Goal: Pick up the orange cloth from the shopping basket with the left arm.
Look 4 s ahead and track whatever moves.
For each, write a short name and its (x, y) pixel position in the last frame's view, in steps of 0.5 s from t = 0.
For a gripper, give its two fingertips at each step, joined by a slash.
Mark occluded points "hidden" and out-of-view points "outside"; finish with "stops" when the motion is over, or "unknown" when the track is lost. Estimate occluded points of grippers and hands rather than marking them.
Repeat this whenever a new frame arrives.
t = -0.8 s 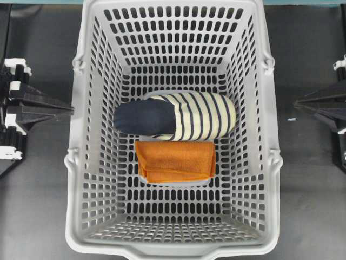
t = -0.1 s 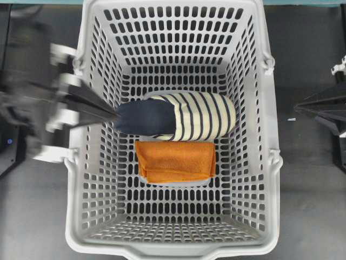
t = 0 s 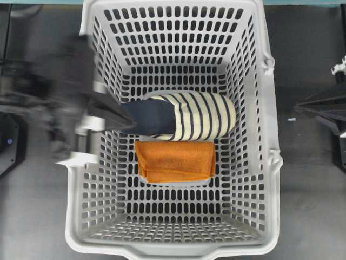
orange cloth: (176, 161) (176, 161) (176, 161) (176, 161) (175, 160) (181, 155) (177, 143) (174, 136) (174, 135)
left gripper: (136, 122)/(135, 126) (165, 133)/(161, 168) (172, 140)/(169, 179) (169, 144)/(165, 179) (169, 153)/(168, 162) (170, 145)/(168, 153) (161, 132)/(160, 141) (156, 124)/(155, 133) (156, 124)/(155, 133)
right gripper: (296, 105)/(296, 109) (299, 106)/(299, 109) (301, 107)/(301, 111) (299, 109)/(299, 113) (300, 109)/(300, 113) (303, 108)/(303, 112) (306, 107)/(306, 111) stops

